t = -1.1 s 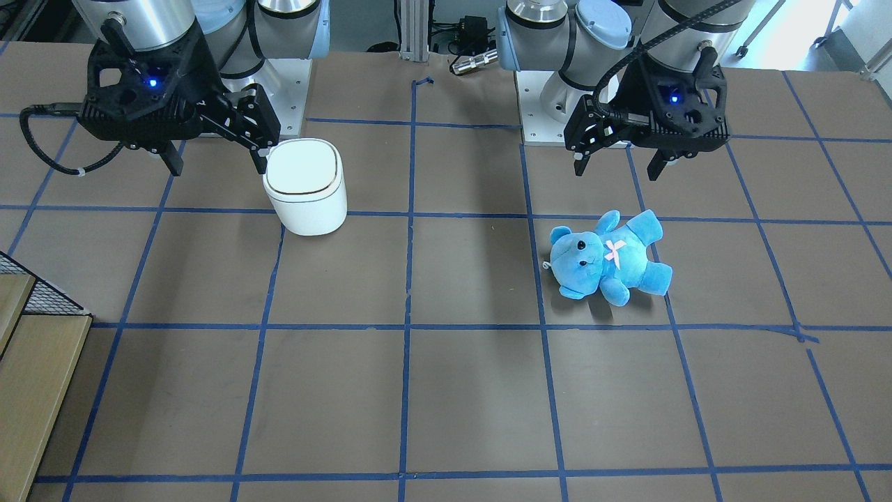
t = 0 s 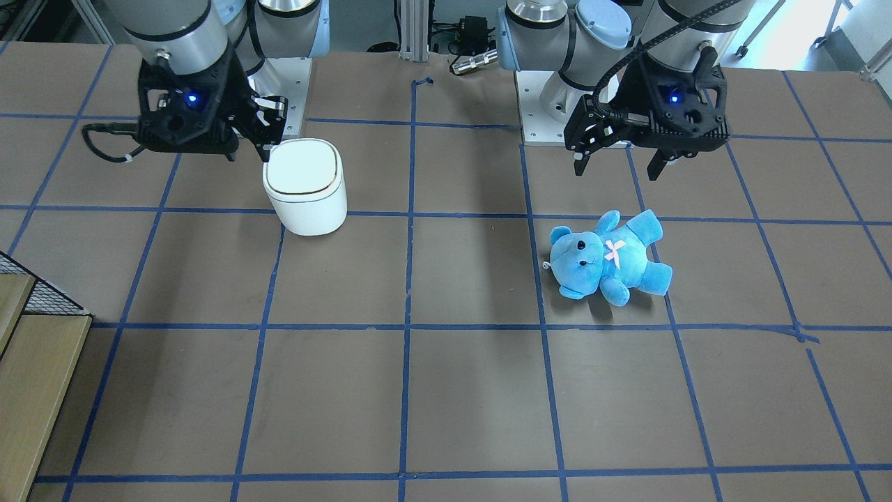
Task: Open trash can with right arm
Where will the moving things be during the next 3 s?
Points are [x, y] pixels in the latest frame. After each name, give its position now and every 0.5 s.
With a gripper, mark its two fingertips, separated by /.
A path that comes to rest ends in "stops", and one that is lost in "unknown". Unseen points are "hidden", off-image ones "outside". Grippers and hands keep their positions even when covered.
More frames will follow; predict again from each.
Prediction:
robot's right gripper: [269, 155]/[231, 153] [287, 144]/[287, 144] [297, 166]/[296, 166] [307, 160]/[283, 157] [307, 143]/[242, 140] [260, 159]/[185, 159] [256, 163]/[181, 163]

